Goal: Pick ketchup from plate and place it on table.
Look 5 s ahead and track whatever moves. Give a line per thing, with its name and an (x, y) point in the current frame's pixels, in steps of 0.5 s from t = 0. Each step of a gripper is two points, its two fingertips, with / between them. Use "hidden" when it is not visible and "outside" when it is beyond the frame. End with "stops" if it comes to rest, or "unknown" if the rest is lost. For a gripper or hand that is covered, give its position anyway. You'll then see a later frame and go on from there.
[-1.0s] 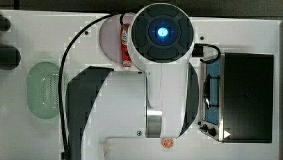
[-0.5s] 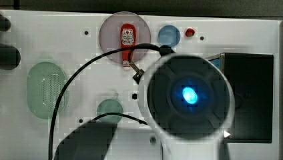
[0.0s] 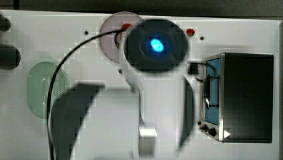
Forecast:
gripper: (156, 91)/(133, 70) (145, 76)/(124, 65) (144, 63)/(125, 59) (142, 51)/(124, 49) (137, 48)/(119, 47) (134, 48)/(121, 47) (135, 45)/(122, 45) (143, 40)/(128, 37) (161, 47)/(143, 41) (172, 80)/(155, 73) (170, 97)/(156, 90)

